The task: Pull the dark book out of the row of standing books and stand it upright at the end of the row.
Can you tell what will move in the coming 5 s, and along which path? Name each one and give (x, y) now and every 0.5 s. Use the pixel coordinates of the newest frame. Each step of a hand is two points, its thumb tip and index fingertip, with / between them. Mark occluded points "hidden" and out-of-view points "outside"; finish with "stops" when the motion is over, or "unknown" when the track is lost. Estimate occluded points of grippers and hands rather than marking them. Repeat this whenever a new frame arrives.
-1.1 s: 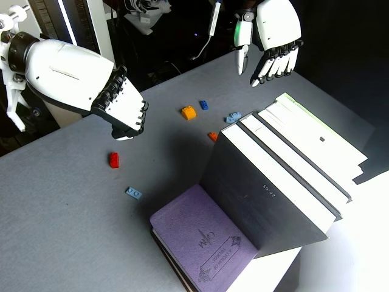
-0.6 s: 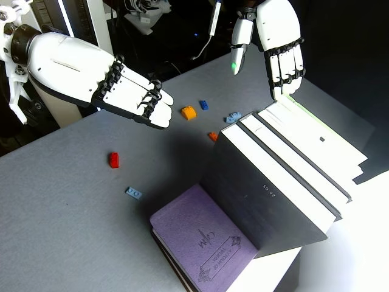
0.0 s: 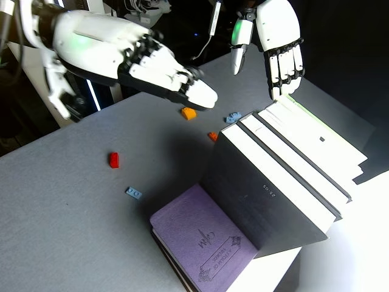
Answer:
dark hardcover book: (272, 178) (272, 178) (272, 178) (270, 175) (256, 160) (228, 137) (208, 126) (198, 129) (193, 133) stops
left robot hand: (163, 85)/(214, 97) (237, 90)/(289, 64) (261, 118)/(312, 101) (241, 115)/(285, 114) (222, 102)/(250, 91) (172, 74)/(203, 82) (145, 74)/(175, 88) (129, 87)/(158, 108) (129, 92)/(156, 114) (134, 86)/(162, 107) (136, 81)/(164, 109)

